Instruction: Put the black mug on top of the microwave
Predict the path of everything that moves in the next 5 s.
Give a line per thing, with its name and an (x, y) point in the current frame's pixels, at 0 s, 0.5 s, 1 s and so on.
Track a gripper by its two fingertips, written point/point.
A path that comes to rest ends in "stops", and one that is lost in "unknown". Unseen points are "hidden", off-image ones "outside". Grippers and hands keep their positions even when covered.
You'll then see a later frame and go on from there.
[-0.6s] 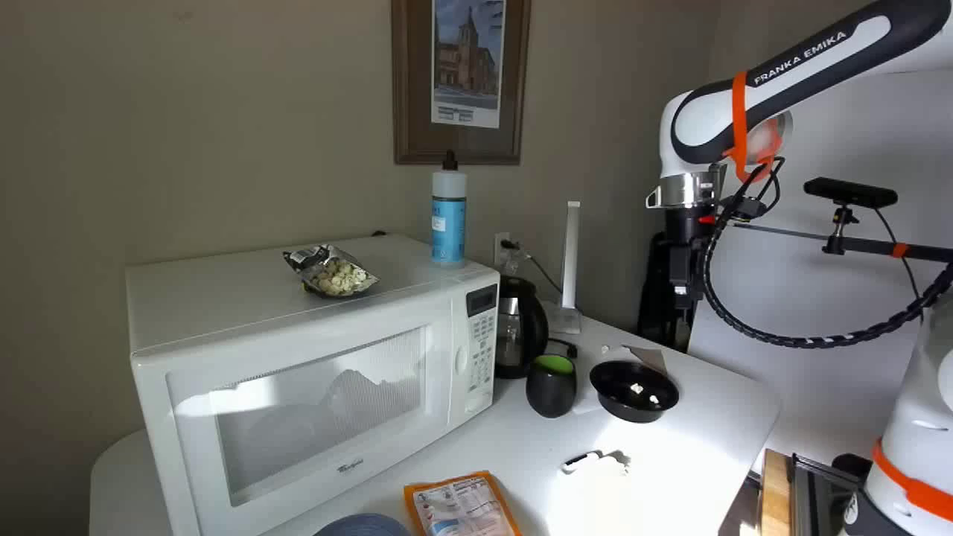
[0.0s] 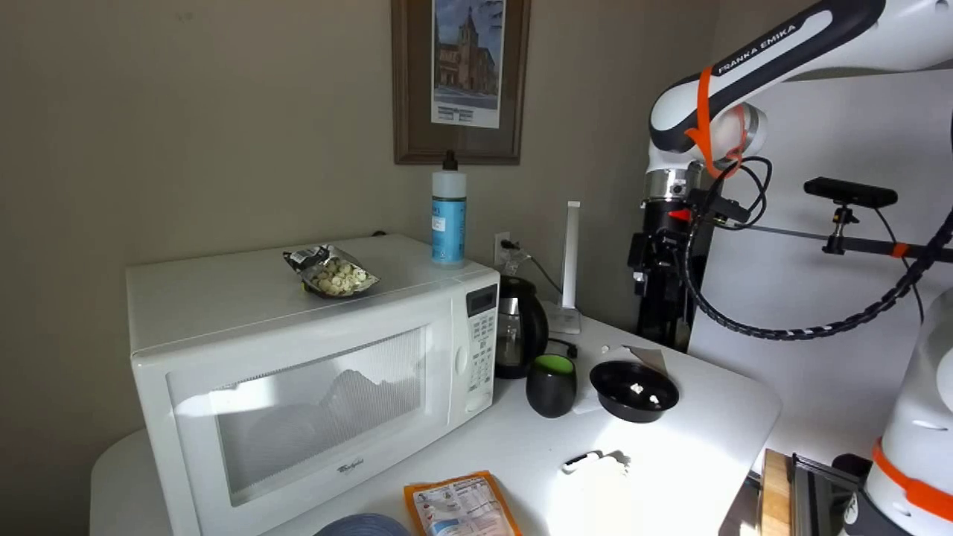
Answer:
black mug with green interior: (552, 386) (552, 386) (552, 386) (552, 386) (552, 386) (552, 386) (552, 386) (554, 388) (557, 390) (564, 371) (572, 337)
gripper: (671, 301)/(644, 298) (642, 318)/(606, 309) (635, 337)/(597, 328) (614, 347)/(573, 336) (597, 364)/(563, 354) (582, 364)/(550, 352) (584, 375)/(554, 365) (575, 376)/(556, 369) (570, 375)/(561, 372) (574, 363)/(564, 361) (588, 305)/(577, 304)

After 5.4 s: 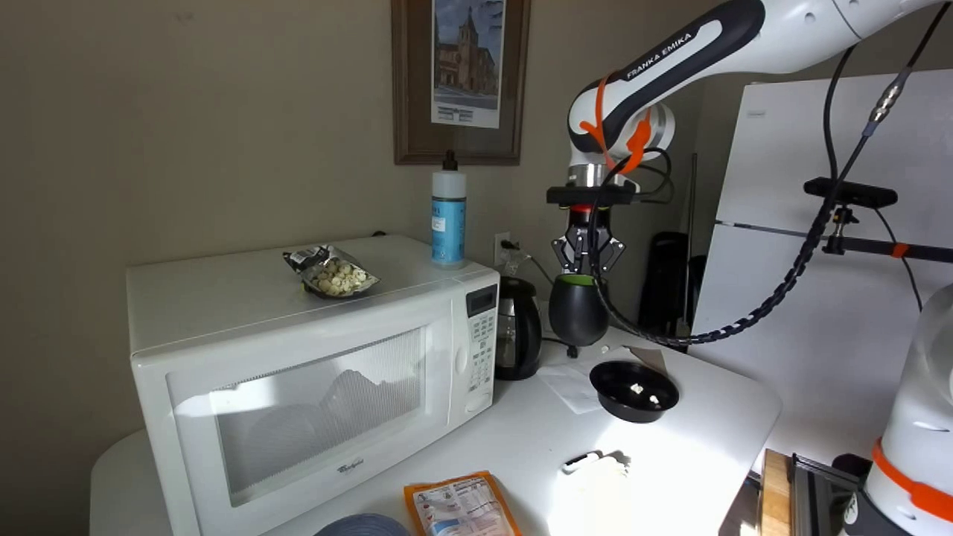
black mug with green interior: (579, 310) (562, 298) (524, 243) (492, 203) (463, 208) (432, 216) (406, 225) (382, 234) (362, 242) (353, 244) (344, 246)
foil bag of popcorn: (332, 272) (332, 272) (332, 272) (332, 272) (332, 272) (332, 272) (322, 272) (307, 271) (293, 271) (282, 270) (270, 270)
gripper: (592, 295)/(580, 294) (576, 289)/(565, 288) (536, 215)/(523, 213) (516, 191)/(503, 189) (496, 199)/(484, 197) (466, 202)/(457, 201) (443, 219)/(435, 218) (429, 231)/(421, 229) (395, 229)/(388, 227) (376, 234)/(370, 231) (382, 209)/(361, 201)

